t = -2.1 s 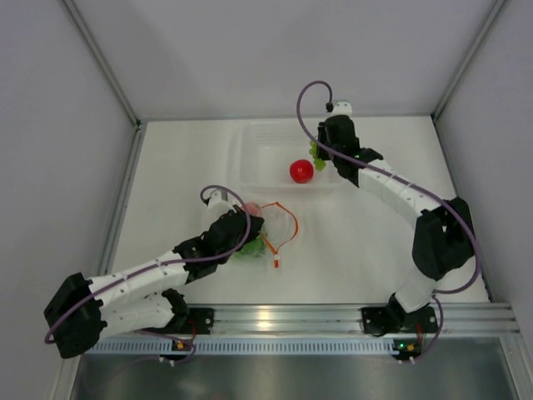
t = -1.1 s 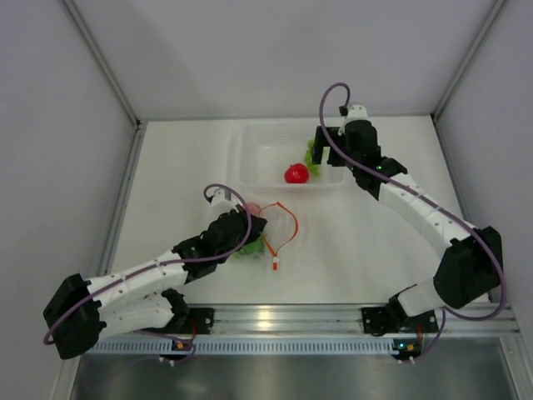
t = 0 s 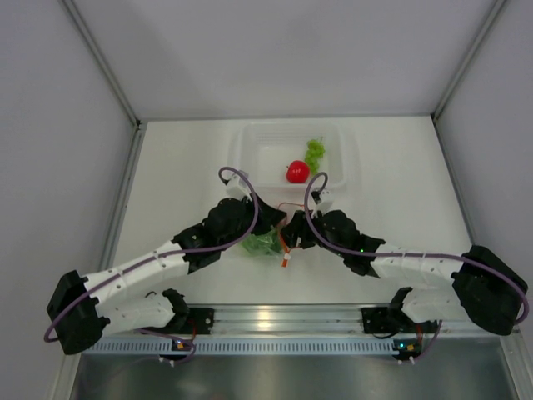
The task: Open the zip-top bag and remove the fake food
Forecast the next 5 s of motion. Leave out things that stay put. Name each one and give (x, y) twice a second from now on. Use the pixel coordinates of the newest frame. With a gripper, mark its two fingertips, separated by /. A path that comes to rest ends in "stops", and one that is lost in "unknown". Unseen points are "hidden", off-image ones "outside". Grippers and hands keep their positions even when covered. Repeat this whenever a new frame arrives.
clear zip-top bag with orange zipper: (266, 231) (268, 231) (271, 228) (281, 224) (288, 227) (296, 231) (298, 232) (298, 232) (295, 235) (305, 227) (306, 227)
green fake lettuce: (257, 236) (257, 236) (258, 233) (267, 228) (279, 228) (289, 230) (291, 232) (290, 235) (285, 230) (299, 235) (303, 239)
pink fake peach: (275, 219) hidden (285, 218) (289, 214) (302, 215) (314, 213) (316, 212) (315, 212) (310, 207) (321, 202) (322, 207)
robot's left gripper: (284, 214)/(284, 214) (288, 217)/(288, 217) (288, 215)/(288, 215) (288, 219)/(288, 219) (279, 217)/(279, 217) (271, 222)/(271, 222) (263, 226)/(263, 226) (266, 227)/(266, 227) (284, 236)/(284, 236) (276, 241)/(276, 241) (268, 242)/(268, 242)
robot's right gripper: (276, 232)/(290, 229) (267, 232)/(283, 228) (264, 236)/(274, 234) (268, 227)/(268, 227) (275, 229)/(275, 229) (294, 228)/(294, 228) (302, 231)/(302, 231) (296, 235)/(297, 235) (286, 231)/(286, 231) (311, 230)/(311, 230) (312, 240)/(312, 240)

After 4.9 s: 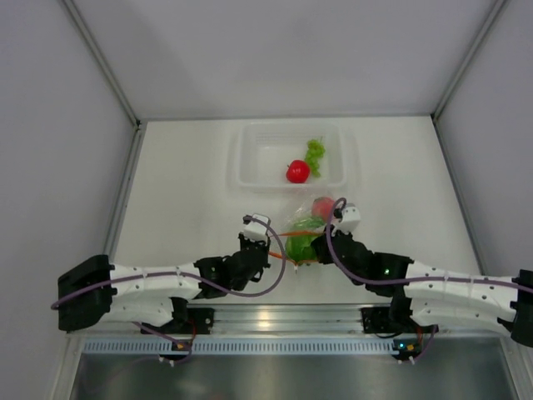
clear zip-top bag with orange zipper: (306, 228) (305, 225) (305, 225) (306, 228) (303, 232) (282, 223) (311, 223) (318, 231) (304, 230) (287, 228) (284, 227)
green fake lettuce: (303, 239) (303, 240) (303, 238) (304, 243) (300, 247) (290, 236) (299, 239) (298, 252) (286, 243) (273, 230) (274, 229)
pink fake peach: (324, 208) (315, 204) (310, 198) (320, 207) (309, 211) (274, 201) (323, 201) (340, 232) (324, 228) (303, 218) (293, 213)
robot's left gripper: (268, 240)/(268, 240) (282, 248)/(282, 248) (288, 254)/(288, 254) (279, 245)/(279, 245) (283, 248)/(283, 248) (294, 253)/(294, 253) (282, 244)/(282, 244) (276, 240)/(276, 240) (289, 254)/(289, 254) (277, 245)/(277, 245) (256, 236)/(256, 236)
robot's right gripper: (314, 239)/(314, 239) (308, 237)/(308, 237) (306, 233)/(306, 233) (310, 241)/(310, 241) (298, 247)/(298, 247) (285, 235)/(286, 235) (299, 238)/(300, 238) (296, 258)/(296, 258) (294, 247)/(294, 247) (270, 231)/(270, 231) (272, 227)/(272, 227)

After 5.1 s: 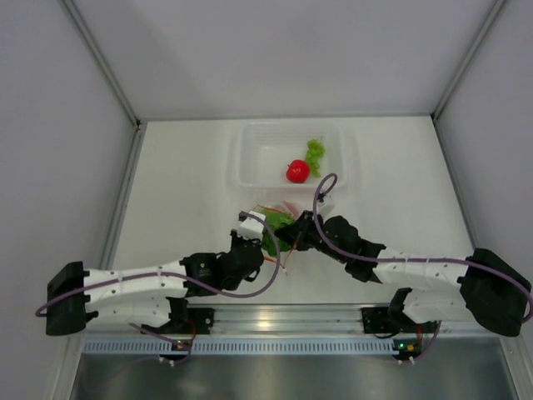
clear zip-top bag with orange zipper: (285, 228) (288, 231) (293, 233) (298, 233) (304, 232) (303, 232) (299, 231) (293, 228) (295, 226) (296, 228) (294, 233)
green fake lettuce: (276, 230) (294, 239) (299, 240) (304, 242) (309, 242) (308, 242) (304, 241) (296, 238) (295, 239) (296, 247) (296, 271)
pink fake peach: (291, 212) (293, 213) (301, 213) (307, 213) (311, 212) (308, 212) (299, 207) (293, 207) (301, 207) (304, 217) (304, 235)
robot's left gripper: (257, 238)/(257, 238) (268, 244)/(268, 244) (274, 246)/(274, 246) (280, 247)/(280, 247) (292, 247)/(292, 247) (294, 248)/(294, 248) (291, 248)/(291, 248) (285, 246)/(285, 246) (282, 244)/(282, 244) (273, 240)/(273, 240) (264, 237)/(264, 237)
robot's right gripper: (276, 231)/(276, 231) (296, 243)/(297, 243) (298, 246)/(308, 245) (307, 250)/(317, 245) (299, 242)/(314, 234) (298, 244)/(317, 231) (292, 248)/(314, 234) (290, 240)/(303, 234) (296, 239)/(299, 237) (296, 248)/(299, 246) (293, 272)/(296, 270)

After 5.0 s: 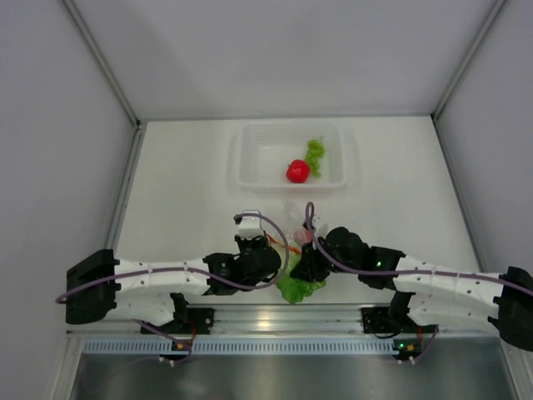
clear zip-top bag with orange zipper: (294, 233) (290, 235) (283, 235) (279, 236) (279, 236) (278, 235) (275, 233) (261, 218) (270, 214) (284, 213) (285, 213)
green fake lettuce: (296, 273) (289, 280) (293, 257) (315, 207) (319, 155) (288, 149) (275, 160) stops
pink fake peach: (304, 237) (303, 236) (302, 227) hidden (295, 229) (294, 229) (291, 231) (266, 220) hidden hidden hidden
robot's left gripper: (264, 237)/(264, 237) (252, 229)/(252, 229) (247, 234)/(247, 234) (249, 237)/(249, 237) (249, 237)/(249, 237) (250, 237)/(250, 237) (248, 233)/(248, 233) (237, 214)/(237, 214) (257, 209)/(257, 209) (282, 211)/(282, 211) (295, 209)/(295, 209)
robot's right gripper: (293, 274)/(295, 272) (289, 287)/(291, 284) (294, 261)/(296, 258) (319, 218)/(322, 217) (324, 158)/(328, 158) (284, 149)/(289, 149) (267, 144)/(293, 143) (292, 177)/(309, 176) (325, 213)/(340, 209) (310, 233)/(318, 233) (294, 217)/(300, 218)

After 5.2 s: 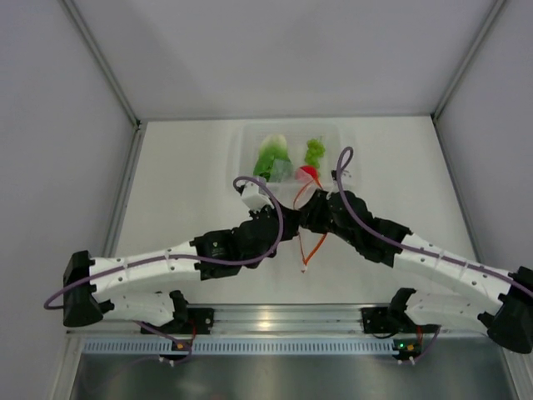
clear zip-top bag with orange zipper: (285, 213) (293, 222) (310, 234) (310, 237) (310, 240) (309, 242) (308, 246) (307, 249) (312, 248) (322, 241) (331, 234)
pink fake peach: hidden (270, 235) (297, 252) (305, 255) (305, 256) (305, 257) (305, 260) (304, 263) (308, 257) (311, 244) (307, 235)
robot's left gripper: (300, 212)/(300, 212) (299, 214)/(299, 214) (285, 219)/(285, 219) (282, 223)/(282, 223) (284, 225)/(284, 225) (284, 225)/(284, 225) (282, 223)/(282, 223) (283, 224)/(283, 224) (281, 223)/(281, 223) (288, 229)/(288, 229) (291, 225)/(291, 225)
robot's right gripper: (293, 213)/(299, 214) (288, 225)/(293, 225) (326, 221)/(329, 221) (303, 242)/(312, 240) (291, 244)/(300, 241) (294, 245)/(306, 243) (294, 258)/(314, 252) (288, 262)/(309, 256) (294, 259)/(315, 253) (294, 235)/(315, 230) (295, 232)/(316, 224)

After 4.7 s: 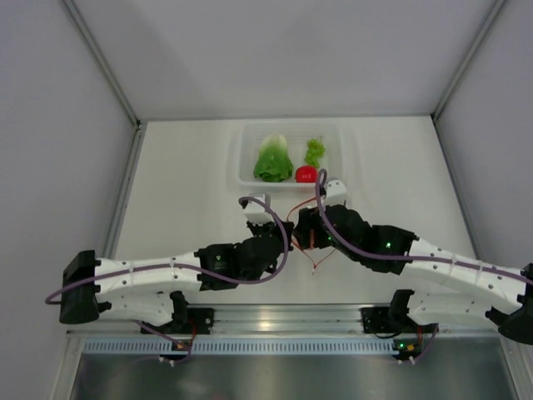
clear zip-top bag with orange zipper: (326, 236) (335, 233) (338, 232) (337, 230) (323, 224) (317, 230) (318, 238) (280, 222) (213, 202) (180, 195) (174, 181)
pink fake peach: (310, 236) (305, 233) (309, 233) (304, 232) (282, 227) (276, 231) (271, 216) (335, 143) (323, 143) (320, 154) (323, 173)
robot's left gripper: (291, 224)/(291, 224) (293, 229)/(293, 229) (296, 230)/(296, 230) (292, 223)/(292, 223) (282, 220)/(282, 220) (277, 223)/(277, 223) (287, 227)/(287, 227) (244, 217)/(244, 217) (188, 190)/(188, 190) (153, 174)/(153, 174) (159, 152)/(159, 152)
robot's right gripper: (295, 231)/(316, 224) (297, 230)/(315, 221) (302, 229)/(318, 222) (298, 228)/(313, 222) (278, 220)/(292, 214) (272, 228)/(281, 221) (267, 213)/(273, 206) (332, 129)/(350, 132) (312, 138)/(332, 140) (311, 142)/(338, 143) (329, 197)/(354, 192)

